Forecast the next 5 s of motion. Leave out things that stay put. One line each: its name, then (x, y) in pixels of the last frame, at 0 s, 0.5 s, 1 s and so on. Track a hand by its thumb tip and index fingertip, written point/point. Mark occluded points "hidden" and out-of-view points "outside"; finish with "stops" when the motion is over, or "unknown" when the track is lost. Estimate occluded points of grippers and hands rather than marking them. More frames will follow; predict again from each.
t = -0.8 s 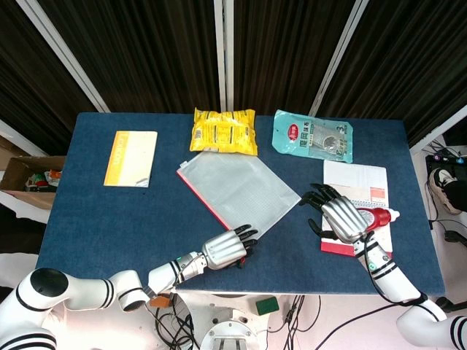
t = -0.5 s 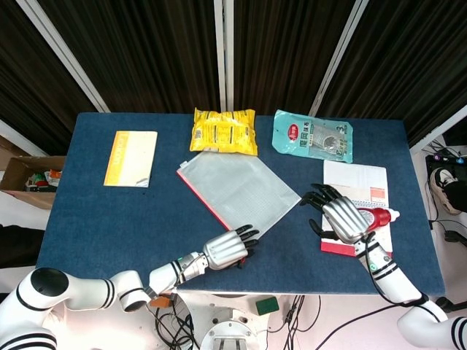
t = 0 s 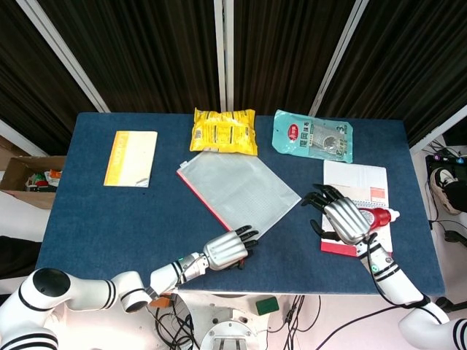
translucent mesh pouch with red zipper: (238, 190) (237, 190) (236, 187) (235, 184) (235, 181) (235, 178) stops
left robot hand: (242, 266)/(252, 252) (240, 265)/(250, 252) (238, 257)/(244, 247) (234, 234)/(238, 227) (235, 218)/(237, 211) (236, 212)/(237, 205) (234, 210)/(236, 204) (231, 209)/(233, 203) (224, 205)/(226, 200) (218, 206)/(219, 201) (212, 206)/(214, 202)
right robot hand: (311, 220)/(301, 205) (310, 220)/(301, 206) (314, 218)/(303, 203) (293, 225)/(282, 208) (273, 220)/(262, 204) (254, 212)/(245, 199) (244, 205)/(236, 196) (241, 203)/(234, 196) (239, 206)/(236, 200) (241, 206)/(239, 200) (245, 209)/(243, 201)

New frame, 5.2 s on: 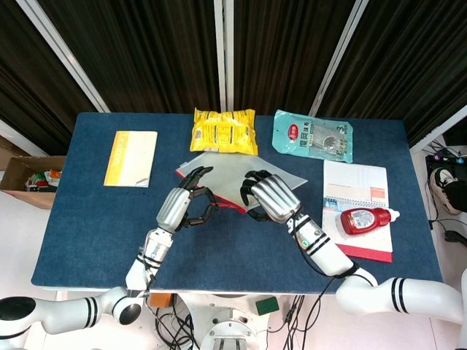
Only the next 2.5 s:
translucent mesh pouch with red zipper: (239, 177) (244, 185) (242, 204) (244, 209) (247, 212) (252, 217)
left robot hand: (212, 206)/(215, 202) (208, 205)/(209, 201) (189, 200)/(190, 195) (177, 197)/(179, 192) (170, 196)/(172, 183) (167, 198)/(170, 173)
right robot hand: (249, 211)/(246, 204) (253, 223)/(250, 215) (269, 244)/(265, 236) (277, 251)/(273, 243) (274, 258)/(260, 237) (270, 267)/(240, 225)

